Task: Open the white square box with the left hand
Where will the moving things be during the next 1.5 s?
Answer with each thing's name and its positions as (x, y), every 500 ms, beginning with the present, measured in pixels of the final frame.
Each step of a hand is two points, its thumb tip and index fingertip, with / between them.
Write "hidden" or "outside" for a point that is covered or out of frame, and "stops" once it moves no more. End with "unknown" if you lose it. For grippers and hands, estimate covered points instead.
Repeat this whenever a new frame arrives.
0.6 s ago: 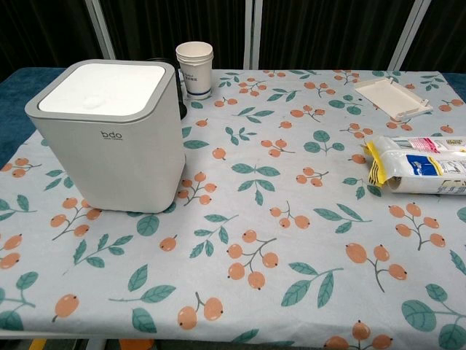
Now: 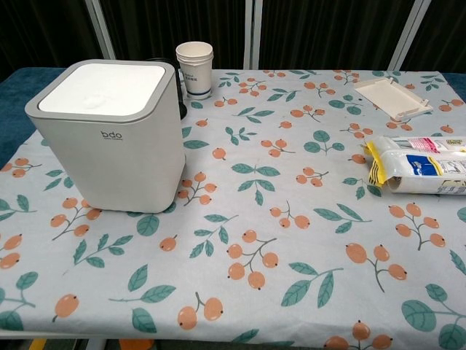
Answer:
left robot hand: outside (0, 162)/(57, 91) (50, 168)/(111, 102) outside

